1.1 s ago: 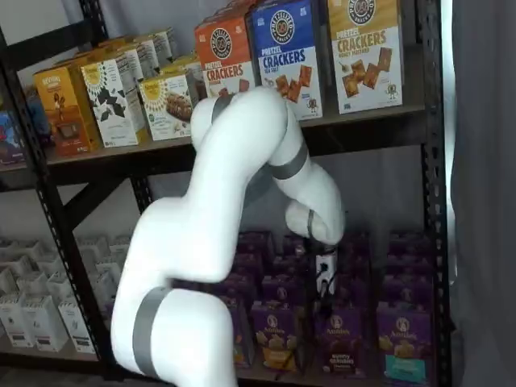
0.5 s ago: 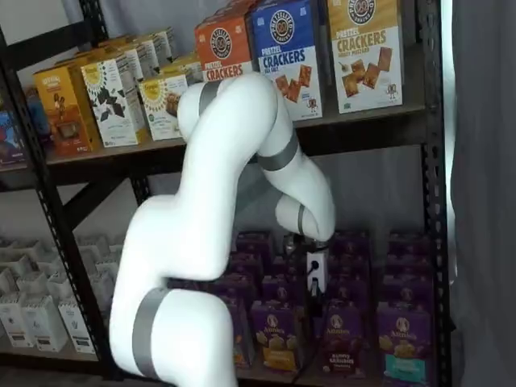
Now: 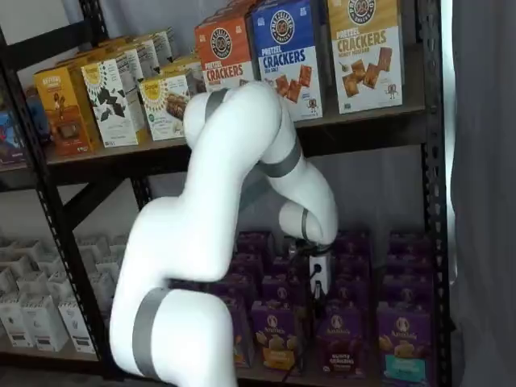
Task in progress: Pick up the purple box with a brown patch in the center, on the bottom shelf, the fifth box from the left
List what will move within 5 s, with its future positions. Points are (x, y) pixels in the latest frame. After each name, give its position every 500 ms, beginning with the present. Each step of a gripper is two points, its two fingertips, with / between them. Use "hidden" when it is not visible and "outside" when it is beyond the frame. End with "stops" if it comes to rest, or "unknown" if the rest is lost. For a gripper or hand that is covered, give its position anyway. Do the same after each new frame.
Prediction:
gripper: (320, 314)/(324, 289) (326, 314)/(330, 288) (333, 317)/(336, 291) (332, 323)/(335, 297) (334, 326)/(336, 300) (336, 327)/(338, 301) (336, 325)/(338, 308) (336, 323)/(337, 309) (336, 322)/(337, 313) stops

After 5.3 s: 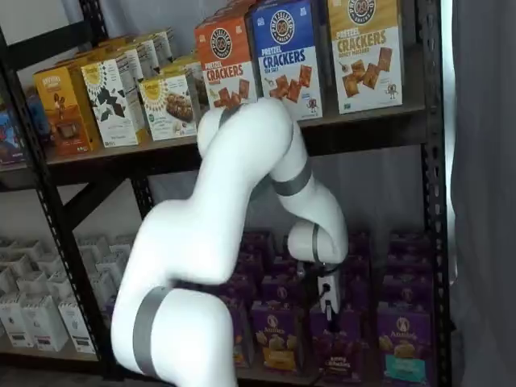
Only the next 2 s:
purple box with brown patch: (336, 343) (326, 350) (316, 356) (304, 359) (291, 361)
gripper: (333, 326)/(334, 317) (325, 334)/(326, 324) (315, 340)/(316, 330) (302, 345)/(304, 334) (289, 349)/(291, 338)

